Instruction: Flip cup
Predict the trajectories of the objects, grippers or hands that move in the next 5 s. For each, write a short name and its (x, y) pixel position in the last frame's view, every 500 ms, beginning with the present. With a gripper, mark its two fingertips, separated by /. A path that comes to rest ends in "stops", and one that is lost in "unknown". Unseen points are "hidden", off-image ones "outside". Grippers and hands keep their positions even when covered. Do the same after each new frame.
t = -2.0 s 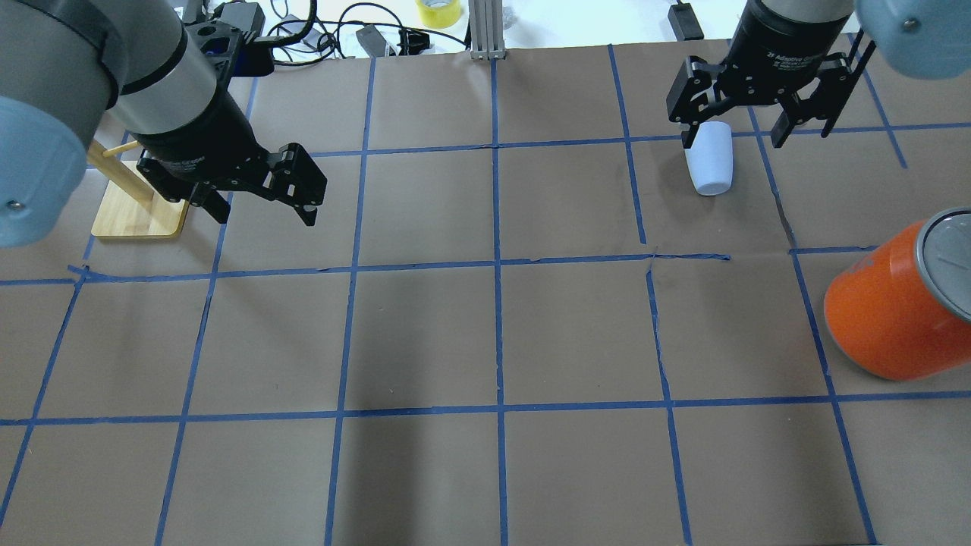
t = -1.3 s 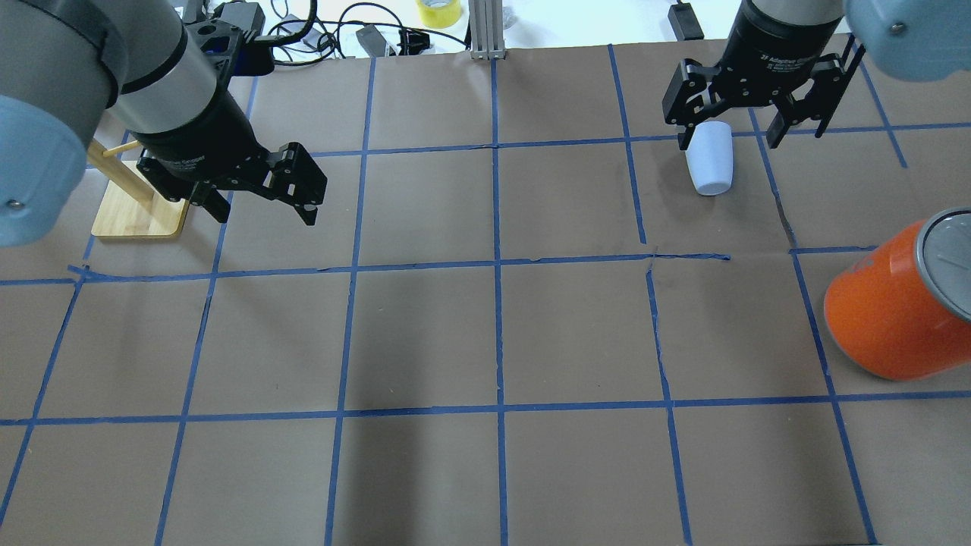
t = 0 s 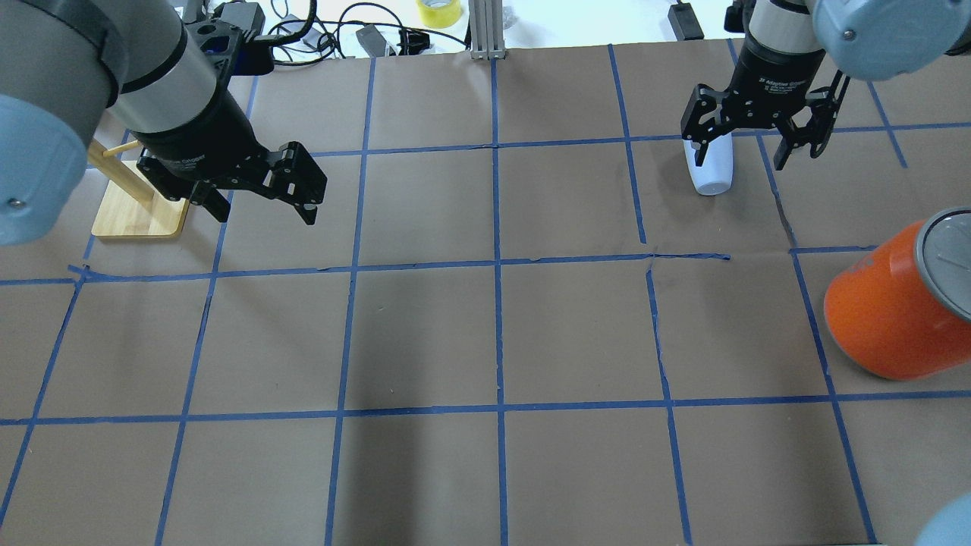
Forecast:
pale blue cup: (710, 158) (710, 158) (710, 158) (710, 158) (710, 158) (710, 158) (710, 158) (710, 158) (710, 160) (658, 157) (599, 153)
robot's right gripper: (704, 163)/(776, 166) (697, 151)/(759, 155) (692, 160)/(749, 162) (689, 165)/(744, 167) (689, 170)/(743, 170) (698, 167)/(752, 167) (700, 159)/(755, 159) (698, 157)/(753, 158) (691, 155)/(743, 155) (684, 154)/(727, 156) (613, 136)/(656, 132)

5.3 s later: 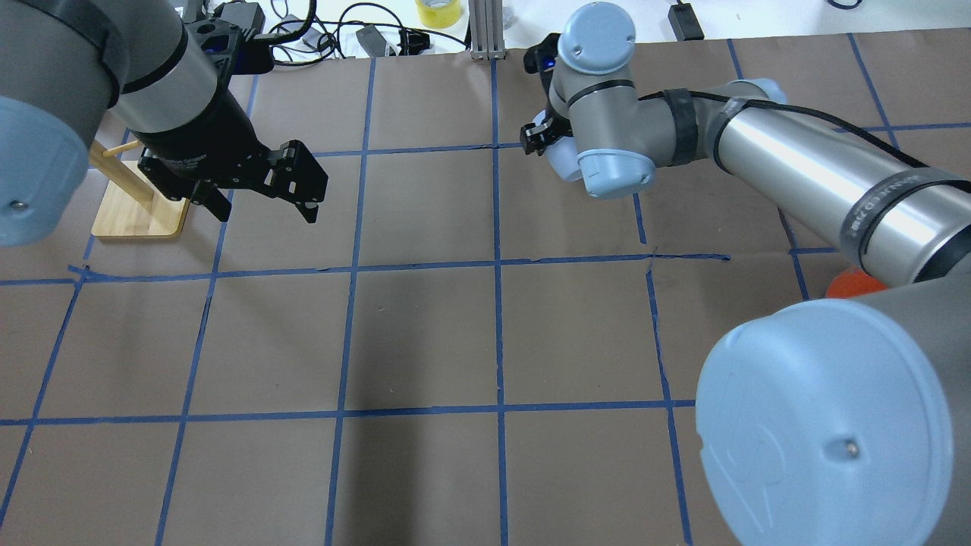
pale blue cup: (561, 150) (470, 169) (445, 193) (445, 208) (445, 218) stops
robot's right gripper: (537, 150)/(577, 134) (456, 187)/(476, 148) (436, 209)/(434, 166) (442, 224)/(437, 182) (444, 234)/(438, 193) (443, 240)/(437, 199) (452, 234)/(447, 183) (515, 190)/(522, 137) (625, 130)/(672, 100) (643, 135)/(704, 138) (658, 152)/(723, 158)

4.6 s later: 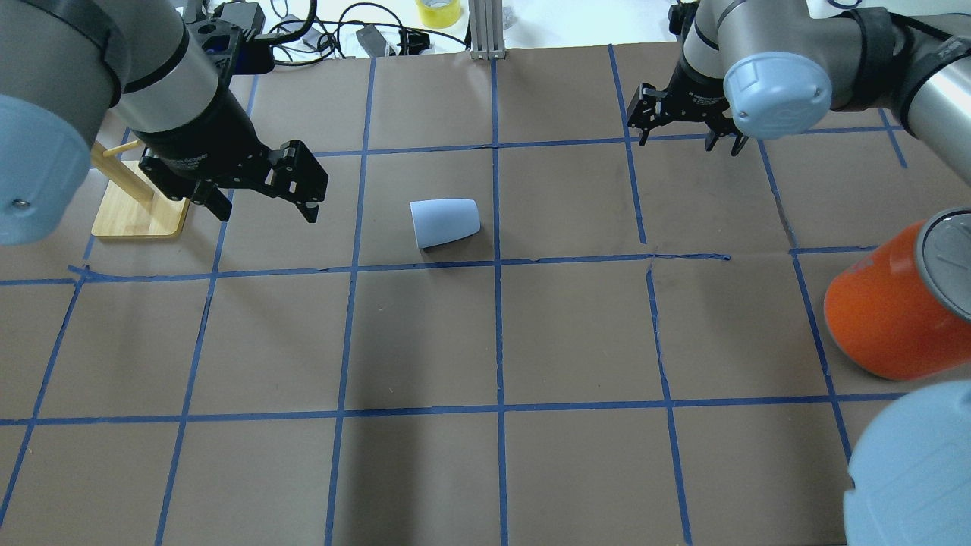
robot's left gripper: (236, 216)/(314, 216) (236, 216)/(314, 216) (236, 216)/(314, 216) (236, 216)/(314, 216) (237, 216)/(315, 216) (245, 212)/(321, 210) (298, 194)/(360, 187) (355, 208)/(405, 194) (389, 221)/(428, 197) (409, 224)/(439, 202) (433, 216)/(451, 197)
robot's right gripper: (646, 139)/(706, 144) (666, 160)/(734, 166) (692, 158)/(774, 165) (689, 160)/(773, 169) (690, 159)/(775, 169) (691, 160)/(776, 169) (693, 162)/(778, 170) (693, 163)/(778, 171) (692, 164)/(776, 172) (688, 166)/(771, 175) (687, 171)/(769, 180)

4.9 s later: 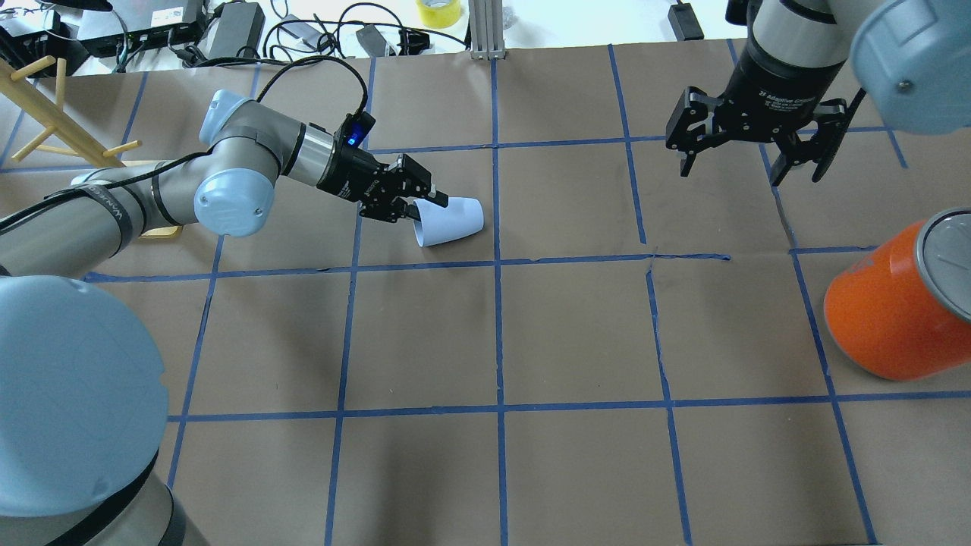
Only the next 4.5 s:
pale blue cup: (449, 220) (459, 212) (402, 181) (309, 165) (273, 178) (274, 179) (282, 178) stops
robot's left gripper: (423, 221)/(448, 199) (451, 202)/(452, 201) (414, 170)/(416, 168) (317, 158)/(319, 157) (286, 173)/(288, 173) (283, 185)/(287, 185) (258, 167)/(305, 171) (228, 146)/(290, 150) (205, 160)/(278, 162) (204, 179)/(280, 176)

